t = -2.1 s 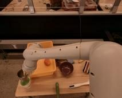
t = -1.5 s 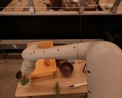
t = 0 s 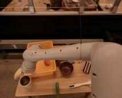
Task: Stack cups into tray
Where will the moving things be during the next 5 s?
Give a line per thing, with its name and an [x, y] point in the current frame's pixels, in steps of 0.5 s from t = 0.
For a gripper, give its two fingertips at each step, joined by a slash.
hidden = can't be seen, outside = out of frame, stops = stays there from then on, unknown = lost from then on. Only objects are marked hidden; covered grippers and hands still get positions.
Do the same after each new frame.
robot's right gripper: [33, 76]/[16, 79] [33, 76]/[16, 79] [37, 79]/[21, 76] [38, 80]/[21, 77] [39, 82]/[23, 79] [40, 84]/[25, 80] [40, 84]/[25, 80] [39, 84]/[25, 80] [36, 85]/[26, 82] [35, 85]/[26, 83] [34, 84]/[26, 82]

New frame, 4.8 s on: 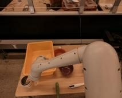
small metal cup: [26, 81] [25, 83] [26, 83] [25, 81] [24, 78] [26, 70] [29, 59] [31, 54] [33, 55] [34, 55] [34, 56]
white cup with green interior: [26, 82] [26, 84] [26, 84] [25, 82] [24, 79] [26, 72] [28, 62] [31, 57] [33, 56] [35, 56] [35, 57]
robot's right gripper: [35, 84]/[26, 82] [32, 84]/[27, 83] [32, 85]/[28, 84] [30, 83]/[26, 82] [30, 79]/[26, 79] [33, 73]/[29, 72] [35, 62]/[31, 61] [37, 58]/[33, 56] [38, 56]/[34, 55] [40, 57]/[35, 56] [43, 57]/[31, 55]

